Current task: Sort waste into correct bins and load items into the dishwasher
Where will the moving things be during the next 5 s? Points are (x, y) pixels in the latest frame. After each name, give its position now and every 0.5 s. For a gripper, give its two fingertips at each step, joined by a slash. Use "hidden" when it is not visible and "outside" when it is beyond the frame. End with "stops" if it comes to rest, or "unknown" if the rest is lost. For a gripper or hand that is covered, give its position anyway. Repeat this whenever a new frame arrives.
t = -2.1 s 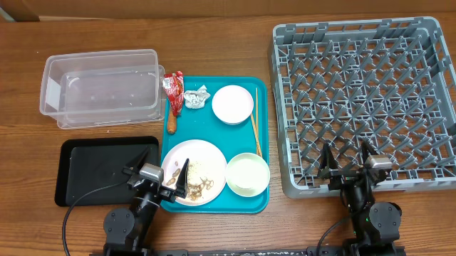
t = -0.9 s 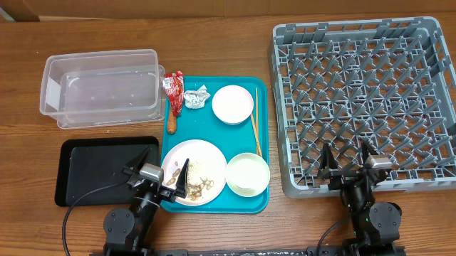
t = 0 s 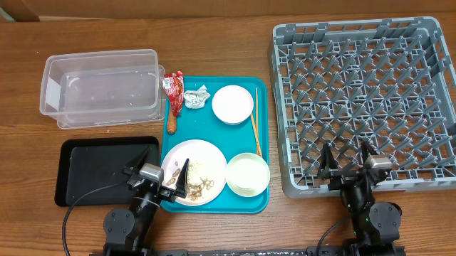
white cup: (247, 173) (247, 173) (247, 173) (247, 173) (247, 173) (247, 173) (247, 173) (247, 173) (247, 173) (247, 167) (234, 137)
robot's left gripper: (151, 147)/(187, 160) (151, 147)/(187, 160) (151, 147)/(187, 160) (151, 147)/(187, 160) (151, 147)/(187, 160) (159, 143)/(194, 162) (162, 144)/(196, 163) (200, 146)/(222, 149) (225, 172)/(243, 176) (232, 166)/(233, 166) (219, 132)/(220, 132)
robot's right gripper: (325, 145)/(363, 142) (312, 158)/(346, 146) (317, 130)/(354, 122) (257, 165)/(289, 155) (243, 170)/(274, 160) (240, 162)/(274, 152) (276, 124)/(313, 123) (276, 127)/(312, 127) stops

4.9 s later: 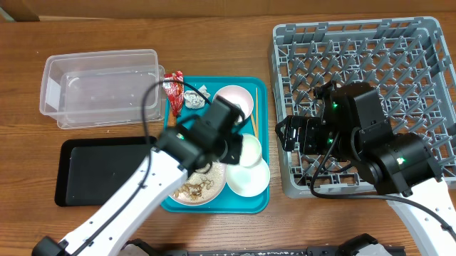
white cup: (245, 151) (206, 104) (216, 109) (218, 111) (245, 110) (282, 108) (326, 116) (335, 133) (325, 150) stops
robot's left gripper: (230, 145)/(230, 145) (189, 105)/(189, 105) (206, 110)/(206, 110) (207, 111)/(207, 111) (209, 112)/(209, 111) (205, 116)/(212, 106) (198, 117)/(212, 106) (185, 133)/(207, 118) (163, 154)/(193, 139) (101, 167)/(140, 145) (86, 173)/(126, 148)
robot's right gripper: (277, 129)/(313, 130) (254, 128)/(281, 117) (228, 137)/(243, 116) (224, 135)/(233, 112) (223, 132)/(231, 112) (243, 128)/(257, 114) (332, 129)/(355, 135) (333, 134)/(354, 143) (321, 133)/(351, 144) (322, 101)/(355, 106) (256, 131)/(283, 127)

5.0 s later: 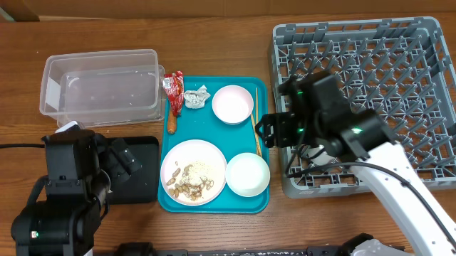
white bowl: (247, 175) (247, 175) (247, 175) (247, 176) (246, 183) (245, 182) (244, 180) hidden (358, 64) (370, 70) (362, 66)
robot's left gripper: (86, 173)/(126, 148) (93, 171)/(132, 147) (101, 165)/(138, 140) stops
robot's right gripper: (256, 131)/(283, 127) (260, 150)/(289, 145) (253, 186)/(274, 178) (255, 181)/(271, 175) (254, 178)/(267, 173) (262, 184)/(269, 181) (262, 163)/(262, 163) (314, 105)/(314, 105) (372, 77)/(372, 77) (381, 82)/(381, 82) (372, 79)/(372, 79)

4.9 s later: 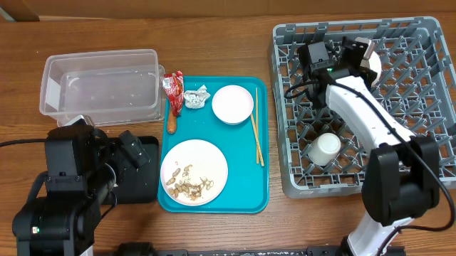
white bowl: (364, 66) (355, 63) (359, 63) (335, 77) (330, 80) stops
pink bowl: (232, 105) (232, 105) (232, 105) (232, 105) (232, 105) (232, 105) (231, 106) (245, 105) (332, 81) (420, 57) (425, 58)
robot's right gripper: (375, 77)/(375, 77) (366, 71)/(366, 71) (370, 70)/(370, 70) (318, 78)/(342, 73) (248, 85)/(273, 80) (232, 111)/(249, 113) (242, 116)/(249, 118) (248, 114)/(248, 114) (330, 64)/(330, 64) (442, 62)/(442, 62) (422, 74)/(422, 74)

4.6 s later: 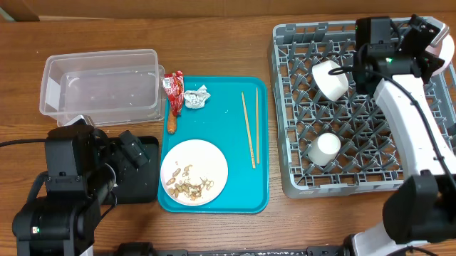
pink bowl: (437, 53) (422, 59) (406, 65) (399, 65) (395, 62) (376, 65) (366, 66) stops
robot's right gripper: (441, 65)/(441, 65) (421, 72)/(421, 72) (413, 75)/(414, 75) (409, 68)/(409, 68) (406, 62)/(406, 62) (363, 62)/(389, 53) (340, 43)/(372, 39) (243, 100)/(271, 92) (233, 131)/(249, 129) (241, 138)/(252, 136) (248, 138)/(248, 138)

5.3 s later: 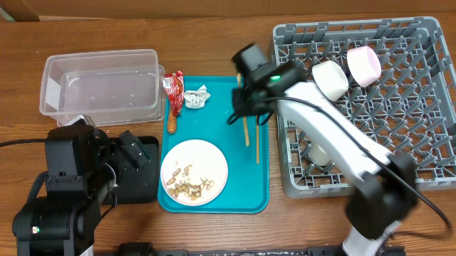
wooden chopstick: (243, 110) (291, 95) hidden hidden hidden hidden hidden hidden hidden hidden hidden
wooden chopstick: (257, 126) (257, 126) (257, 126) (257, 126) (257, 126) (257, 126) (257, 126) (257, 126) (252, 102) (255, 91) (270, 98)
robot's right gripper: (246, 104)/(247, 104) (293, 94)/(293, 94) (257, 105)/(274, 100) (252, 126)/(264, 125) (252, 133)/(262, 132) (251, 137)/(261, 135) (246, 129)/(258, 125) (249, 131)/(260, 128) (242, 119)/(242, 119) (290, 79)/(290, 79) (288, 101)/(303, 98)

